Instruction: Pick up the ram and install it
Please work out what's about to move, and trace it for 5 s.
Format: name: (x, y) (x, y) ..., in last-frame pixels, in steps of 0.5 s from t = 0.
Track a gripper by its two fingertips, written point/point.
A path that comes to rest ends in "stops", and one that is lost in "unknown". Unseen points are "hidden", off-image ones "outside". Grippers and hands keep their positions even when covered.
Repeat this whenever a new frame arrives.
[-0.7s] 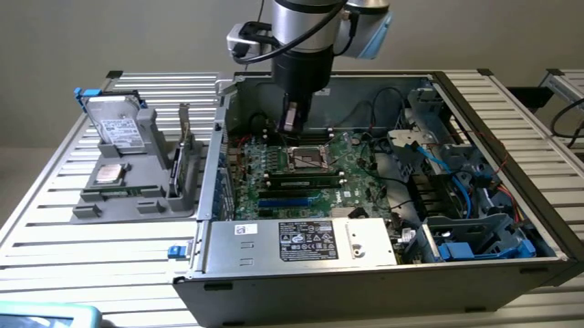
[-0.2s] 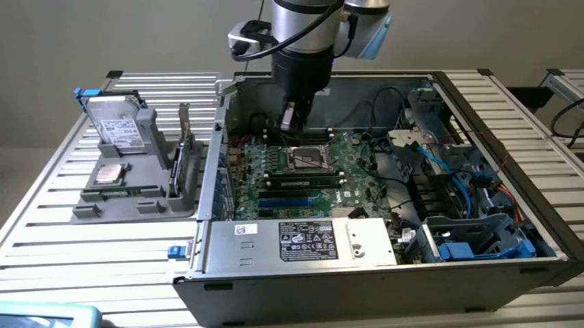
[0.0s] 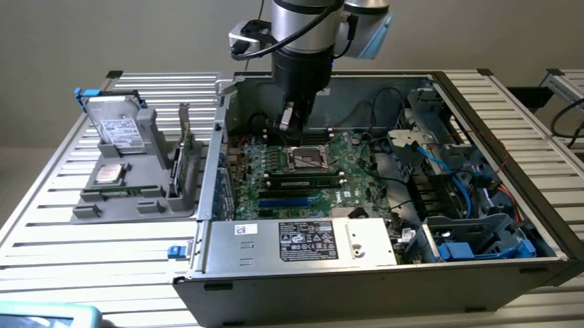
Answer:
gripper: (295, 143)/(294, 144) (295, 144)/(295, 144) (296, 144)/(296, 144) (297, 144)/(297, 145) (298, 145)/(298, 145) (299, 146)/(298, 146) (300, 147)/(299, 147) (301, 149)/(300, 149) stops

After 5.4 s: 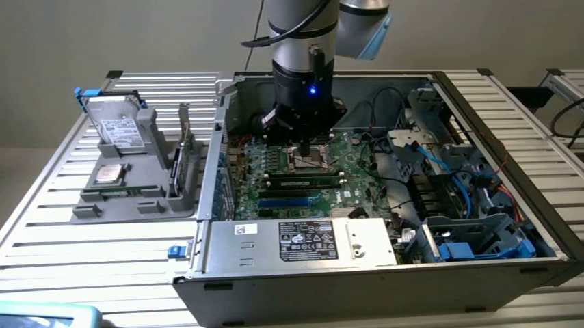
gripper: (303, 152)/(303, 152) (304, 152)/(304, 152) (305, 152)/(305, 152) (305, 152)/(305, 152) (305, 153)/(305, 153) (305, 153)/(305, 153) (305, 153)/(305, 153) (305, 153)/(305, 153) (306, 149)/(305, 149) (307, 141)/(306, 141) (305, 140)/(304, 140)

